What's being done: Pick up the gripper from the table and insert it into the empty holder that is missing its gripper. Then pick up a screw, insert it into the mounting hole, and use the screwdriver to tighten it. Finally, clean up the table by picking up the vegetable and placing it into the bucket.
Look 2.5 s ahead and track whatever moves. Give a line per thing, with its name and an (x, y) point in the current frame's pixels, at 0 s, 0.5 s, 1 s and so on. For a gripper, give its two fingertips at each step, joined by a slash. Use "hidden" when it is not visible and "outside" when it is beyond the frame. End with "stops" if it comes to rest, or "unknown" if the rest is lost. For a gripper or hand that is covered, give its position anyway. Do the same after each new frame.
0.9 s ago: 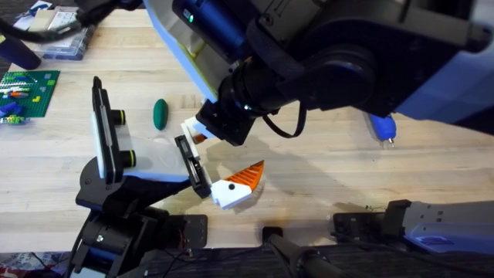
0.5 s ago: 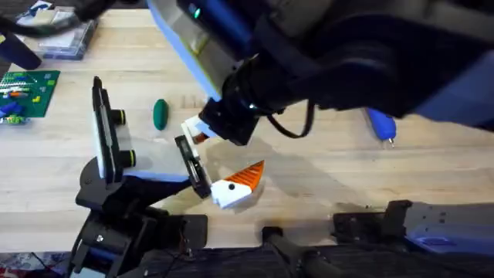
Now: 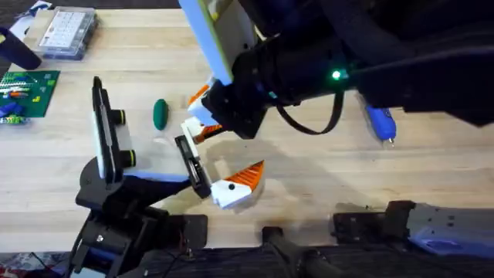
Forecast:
right gripper: (189, 104)/(208, 90) (191, 107)/(208, 92) (193, 116)/(205, 104) (191, 122)/(201, 110) (193, 130)/(207, 108) (193, 137)/(221, 96)

